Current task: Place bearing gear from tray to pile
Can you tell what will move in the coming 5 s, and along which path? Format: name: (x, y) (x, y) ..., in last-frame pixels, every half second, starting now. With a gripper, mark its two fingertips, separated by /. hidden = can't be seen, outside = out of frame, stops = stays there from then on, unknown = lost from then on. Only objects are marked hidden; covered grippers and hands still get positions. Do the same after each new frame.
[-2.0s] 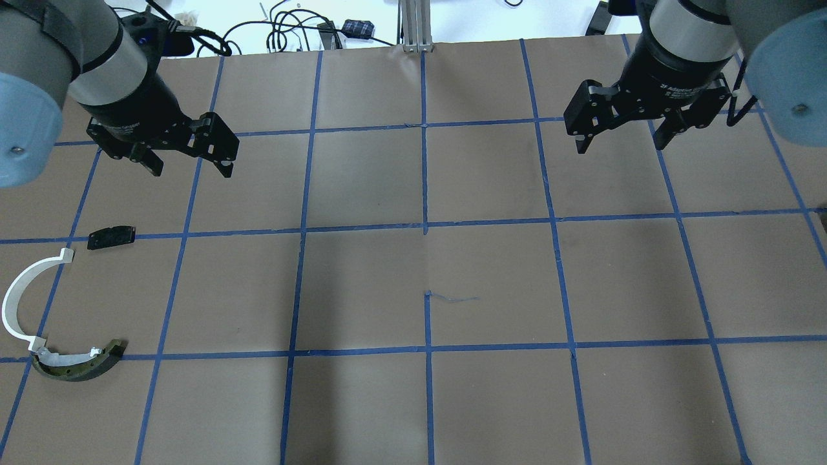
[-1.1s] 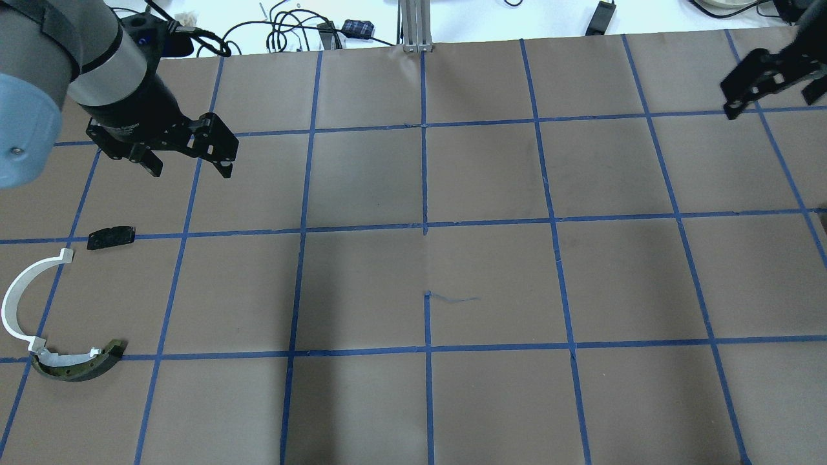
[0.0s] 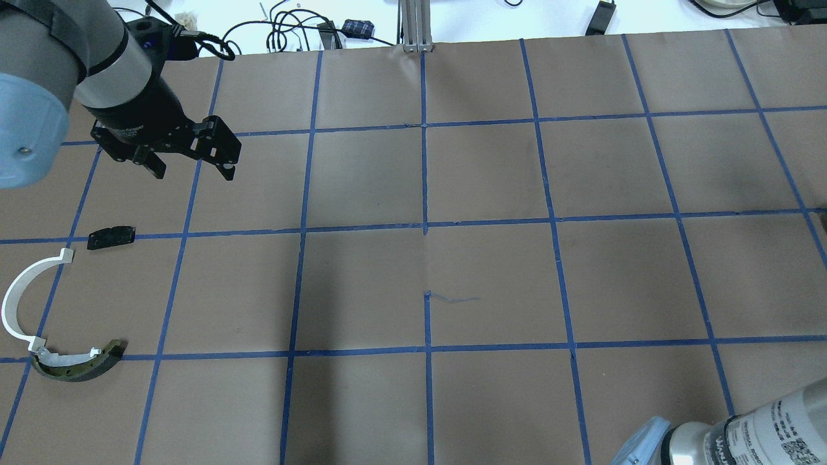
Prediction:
robot's left gripper: (167, 174)/(230, 175) (170, 174)/(232, 176) (167, 170)/(230, 172) (166, 167)/(229, 168) (151, 164)/(213, 159) (162, 170)/(222, 164) (177, 169)/(239, 170) (169, 170)/(232, 171) (169, 172)/(231, 173) (169, 168)/(231, 169) (185, 173)/(244, 173)
robot's right gripper: outside outside outside outside outside outside outside (735, 158)/(750, 157) (509, 192)/(521, 191) (411, 244)/(423, 243) (410, 239)/(437, 236)

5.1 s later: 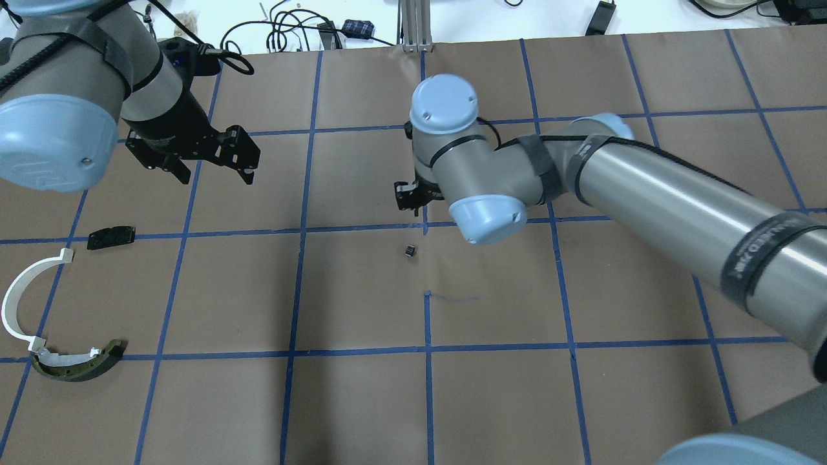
small black bearing gear: (410, 251) (410, 251) (410, 251) (410, 251) (410, 251) (410, 251) (410, 251) (393, 233) (283, 209) (146, 197) (74, 248)
robot's left gripper: (193, 180)/(250, 180) (263, 194)/(317, 193) (348, 208)/(396, 213) (373, 225)/(418, 231) (380, 237)/(424, 242) (387, 243)/(422, 247) (397, 251)/(418, 254) (397, 239)/(406, 240) (284, 179)/(291, 180) (143, 195)/(150, 196) (64, 254)/(71, 255)
robot's right gripper: (425, 215)/(464, 211) (609, 151)/(660, 138) (824, 173)/outside outside outside outside outside outside outside (613, 176)/(627, 176) (425, 240)/(437, 240)

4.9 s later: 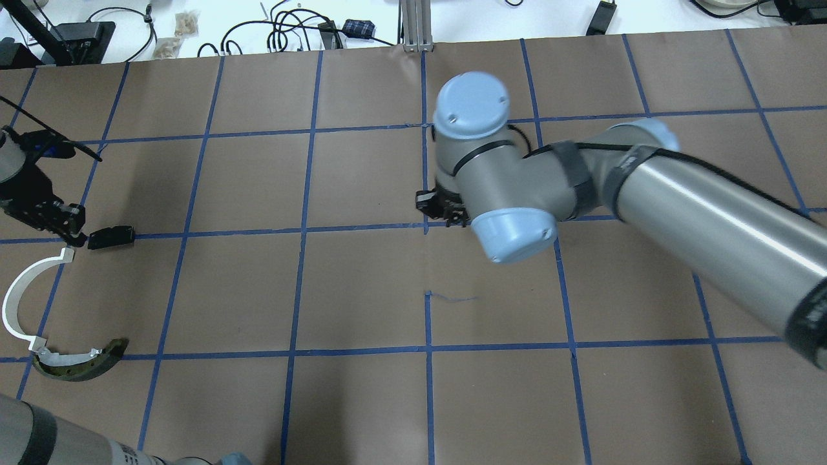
small black bearing gear: (78, 242) (64, 265) (75, 269) (82, 274) (84, 281) (85, 283) (85, 283) hidden hidden hidden hidden
robot's left gripper: (78, 241)/(84, 241) (61, 267)/(67, 267) (66, 270)/(74, 270) (56, 268)/(89, 271) (52, 267)/(93, 270) (77, 244)/(117, 249) (212, 192)/(256, 197) (315, 197)/(361, 202) (362, 228)/(407, 233) (363, 249)/(406, 253) (369, 256)/(400, 259)
robot's right gripper: (460, 222)/(472, 222) (396, 261)/(407, 261) (396, 235)/(426, 234) (509, 168)/(568, 156) (546, 164)/(611, 149) (548, 120)/(614, 106) (548, 112)/(613, 98) (550, 114)/(614, 98) (569, 108)/(634, 94) (585, 112)/(655, 101) (588, 108)/(662, 106)

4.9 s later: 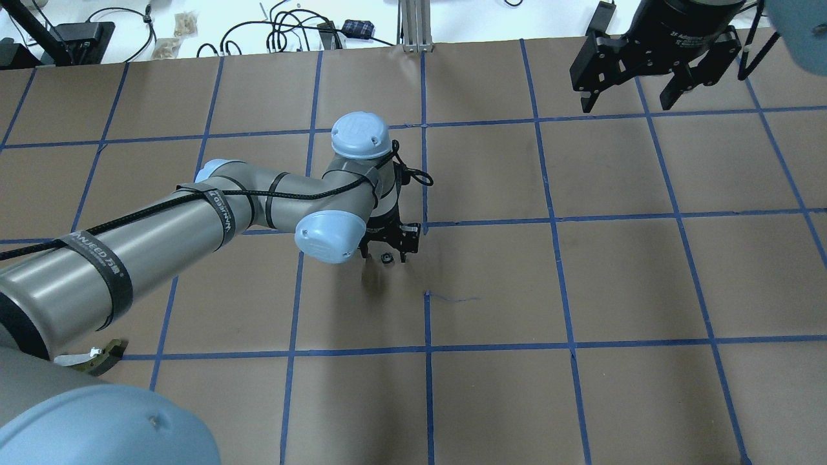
small black bearing gear: (386, 258) (380, 252) (341, 226) (208, 199) (106, 243) (92, 266) (92, 279) (96, 284) stops
robot's left gripper: (367, 254)/(402, 258) (379, 259)/(391, 259) (341, 228)/(352, 229) (206, 198)/(218, 199) (103, 243)/(114, 242) (83, 274)/(94, 273) (81, 280)/(92, 280) (74, 279)/(98, 277) (50, 244)/(94, 244) (86, 165)/(137, 169) (136, 145)/(197, 150)
robot's right gripper: (588, 108)/(661, 104) (585, 109)/(659, 108) (584, 108)/(658, 106) (580, 120)/(652, 118) stops

